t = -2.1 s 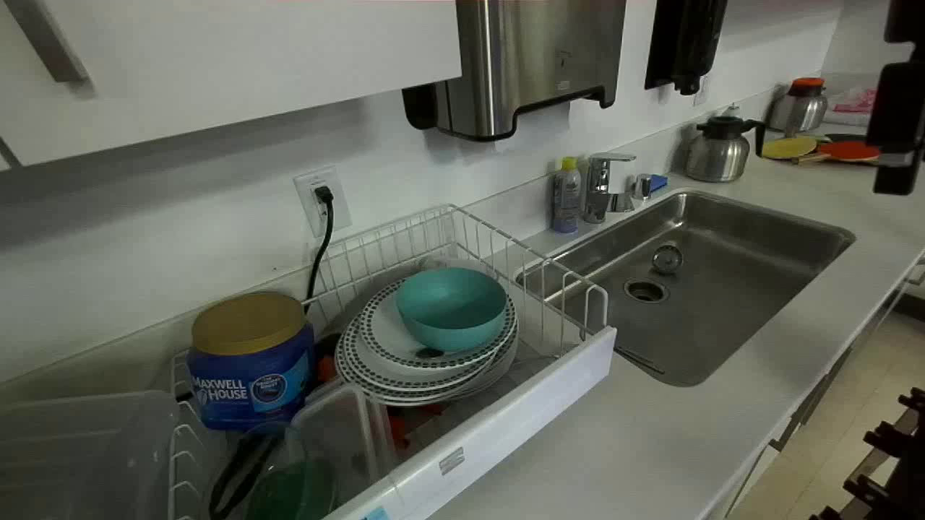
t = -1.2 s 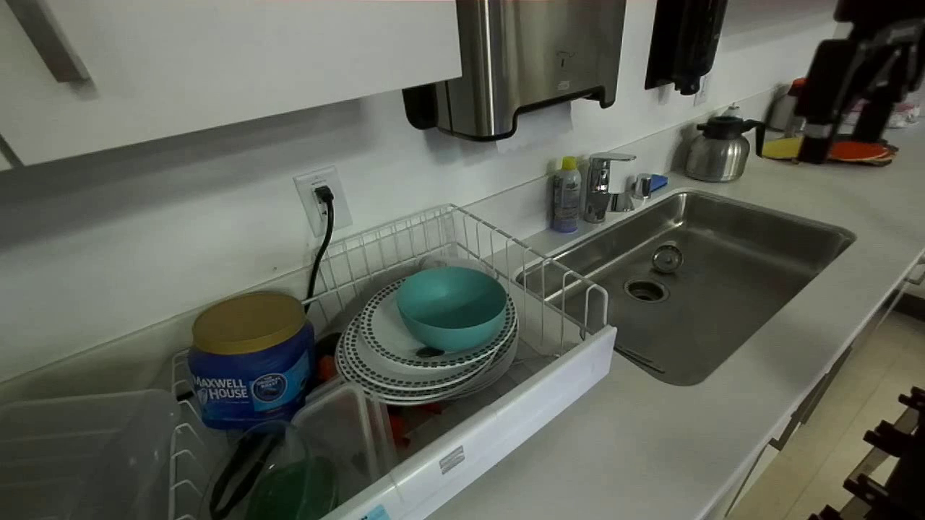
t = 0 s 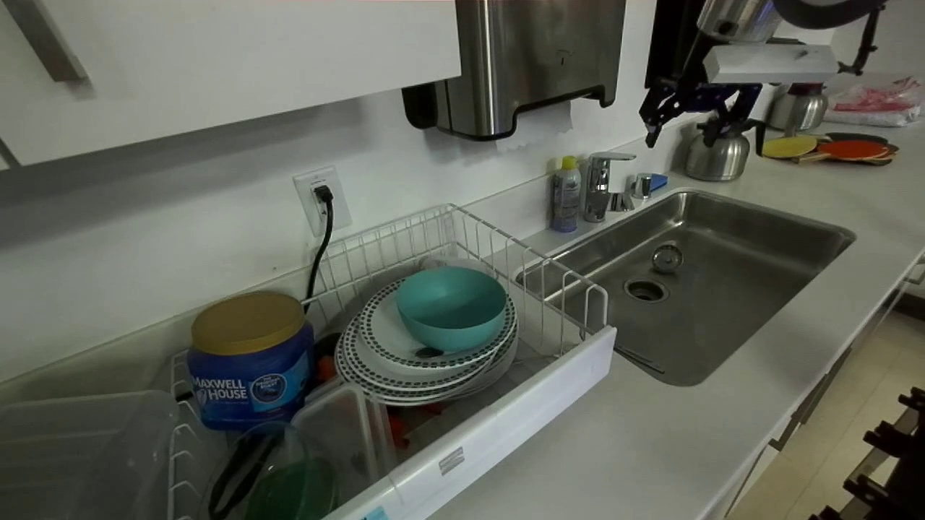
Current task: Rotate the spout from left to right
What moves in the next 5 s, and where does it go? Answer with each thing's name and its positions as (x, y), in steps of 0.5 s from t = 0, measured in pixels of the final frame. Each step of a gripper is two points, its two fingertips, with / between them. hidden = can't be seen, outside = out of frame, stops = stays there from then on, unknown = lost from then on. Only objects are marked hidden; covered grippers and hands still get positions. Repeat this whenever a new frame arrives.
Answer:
chrome faucet spout: (617, 202) (617, 202) (617, 202) (617, 202) (617, 202) (617, 202) (617, 202) (618, 202) (625, 200) (636, 196) (645, 194)
gripper: (703, 143)/(650, 144) (691, 147)/(641, 144) (669, 170)/(623, 164) (652, 187)/(608, 181) (643, 195)/(600, 190) (640, 198)/(598, 193) (630, 202)/(601, 199) (621, 202)/(603, 201) (636, 199)/(618, 200) (653, 195)/(636, 198) (655, 195)/(638, 198)

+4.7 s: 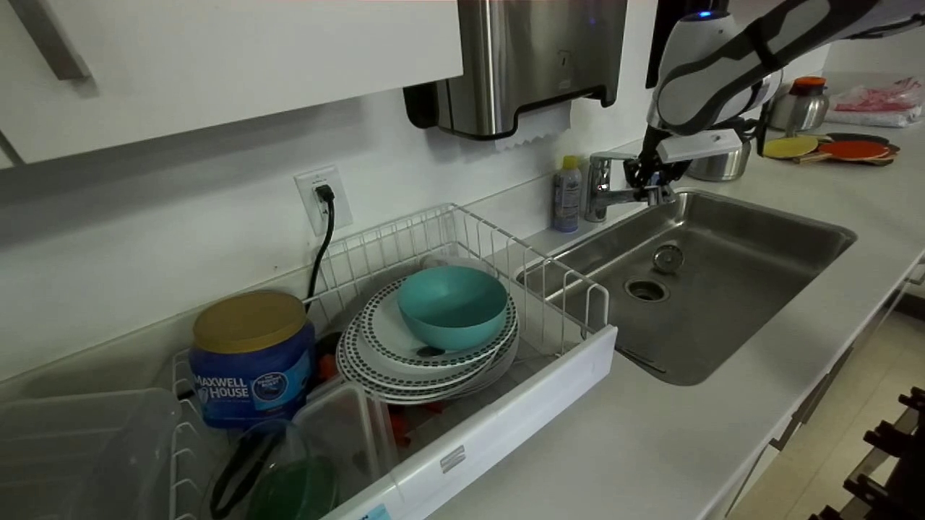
chrome faucet spout: (642, 195) (648, 193) (654, 190) (658, 188) (660, 187) (663, 183) stops
gripper: (655, 195)/(638, 198) (654, 195)/(637, 199) (670, 191)/(657, 195) (678, 187)/(667, 191) (677, 187)/(666, 191) (683, 182)/(675, 186) (684, 178)/(680, 181) (683, 177)/(679, 181) (682, 175)/(680, 179) (682, 174)/(680, 178) (687, 160)/(678, 169)

